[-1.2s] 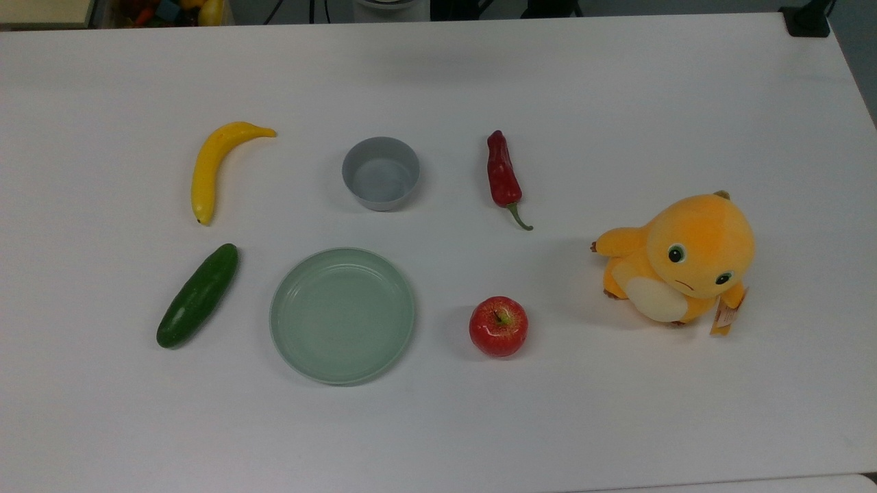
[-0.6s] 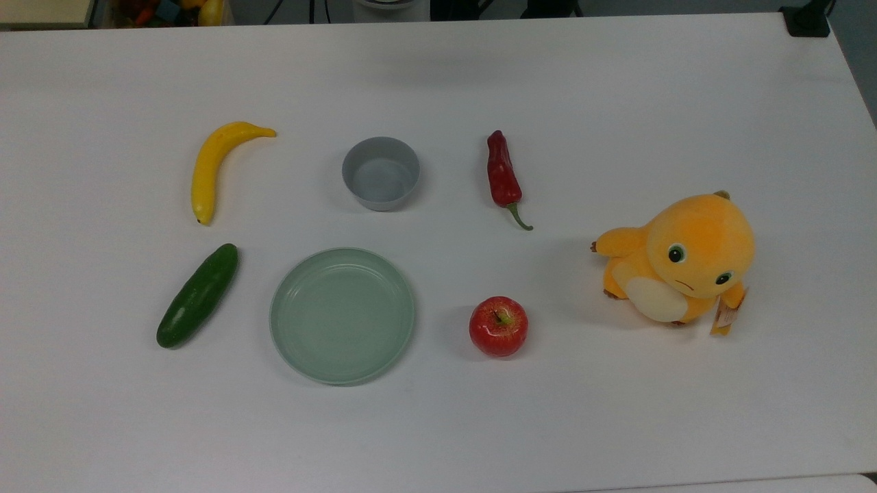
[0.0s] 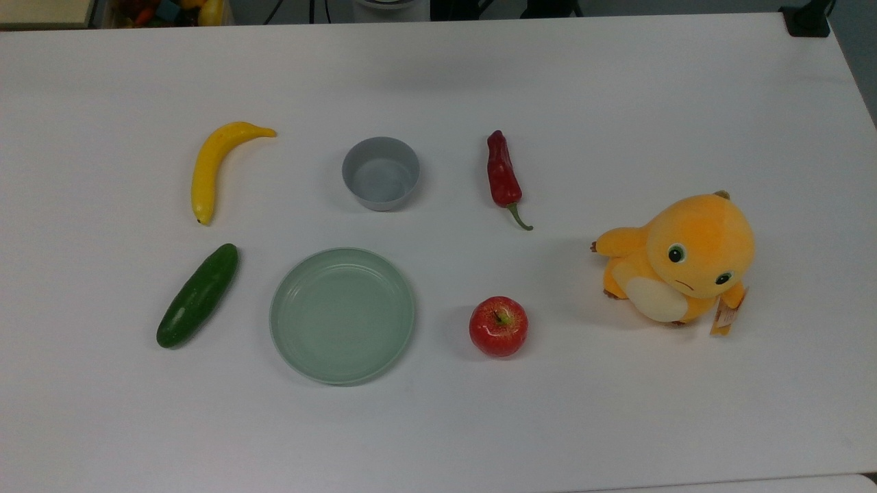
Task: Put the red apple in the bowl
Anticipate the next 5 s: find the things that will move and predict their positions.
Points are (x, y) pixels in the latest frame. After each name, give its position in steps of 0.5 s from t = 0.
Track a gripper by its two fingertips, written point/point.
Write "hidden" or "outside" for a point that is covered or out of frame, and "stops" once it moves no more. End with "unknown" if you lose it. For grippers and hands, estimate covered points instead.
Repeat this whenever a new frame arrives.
red apple: (499, 326) (499, 326) (499, 326) (499, 326) (499, 326) (499, 326) (499, 326) (498, 326) (497, 326) (487, 316) (463, 283)
black robot gripper: outside outside (338, 119)/(426, 134) (394, 189)/(479, 199) (466, 281)/(546, 283) (486, 320)/(560, 317) (477, 336)/(548, 332) (468, 338)/(537, 333) (466, 339)/(529, 333) (457, 328)/(518, 326) (428, 292)/(496, 299)

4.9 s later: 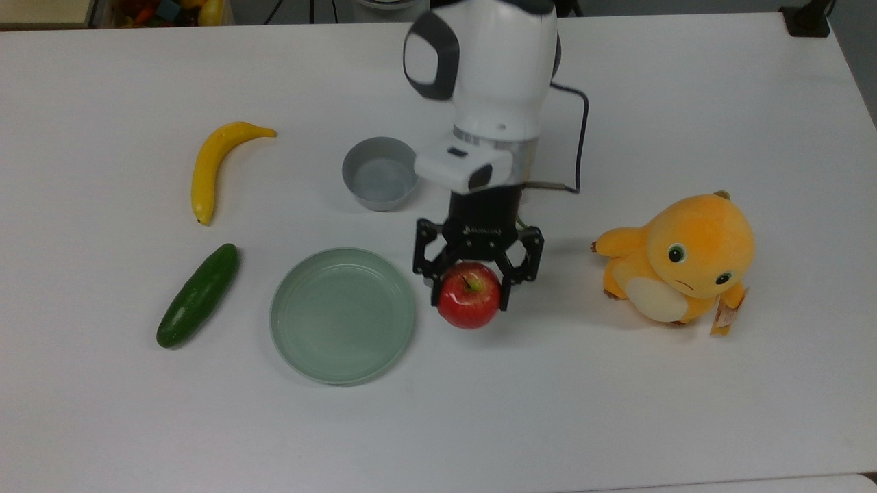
red apple: (469, 294) (431, 209) (404, 104) (400, 99) (396, 145) (396, 173) stops
black robot gripper: (434, 304)/(502, 310) (392, 213)/(465, 227) (367, 105)/(434, 126) (368, 102)/(427, 118) (366, 152)/(425, 157) (367, 181)/(425, 182) (360, 182)/(420, 183) (348, 160)/(417, 165) (330, 98)/(407, 112) (325, 14)/(410, 30) outside

